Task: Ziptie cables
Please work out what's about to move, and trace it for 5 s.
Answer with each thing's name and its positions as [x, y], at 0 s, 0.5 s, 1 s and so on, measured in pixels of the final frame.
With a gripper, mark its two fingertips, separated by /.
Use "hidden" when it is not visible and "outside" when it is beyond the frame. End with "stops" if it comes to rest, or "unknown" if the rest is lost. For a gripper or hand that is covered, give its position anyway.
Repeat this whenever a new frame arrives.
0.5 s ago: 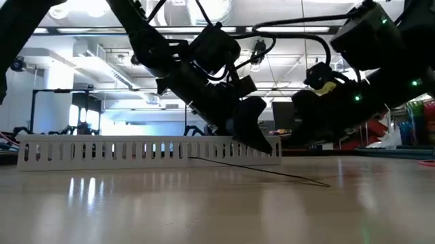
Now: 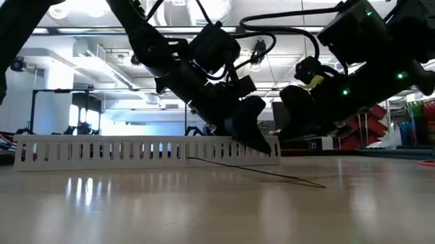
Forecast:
black zip tie: [251, 169] [256, 169] [261, 169] stops
left gripper: [271, 154]/[263, 146] [273, 152]/[266, 146] [276, 150]/[268, 145] [278, 149]/[270, 145] [279, 148]/[271, 145] [279, 148]/[272, 145] [281, 147]/[274, 145] [283, 145]/[276, 144] [284, 143]/[278, 144] stops
right gripper: [278, 140]/[273, 134] [281, 143]/[277, 138] [284, 146]/[282, 141] [286, 151]/[284, 146] [287, 158]/[285, 151] [288, 164]/[286, 157] stops

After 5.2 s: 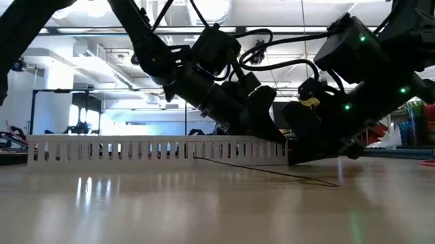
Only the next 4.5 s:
left gripper: [286, 142]/[281, 143] [289, 104]/[278, 112] [277, 68]/[266, 80] [189, 58]/[181, 65] [141, 52]/[140, 57] [128, 56]/[127, 60] [115, 60]/[113, 63] [111, 66]/[109, 69] [112, 75]/[110, 78] [113, 84]/[111, 87]
right gripper: [289, 164]/[287, 157] [298, 142]/[295, 137] [289, 103]/[288, 100] [304, 95]/[304, 92] [326, 86]/[317, 85] [335, 76]/[330, 74] [344, 65]/[342, 62] [348, 63]/[347, 59] [348, 66]/[346, 62] [347, 69]/[346, 65]

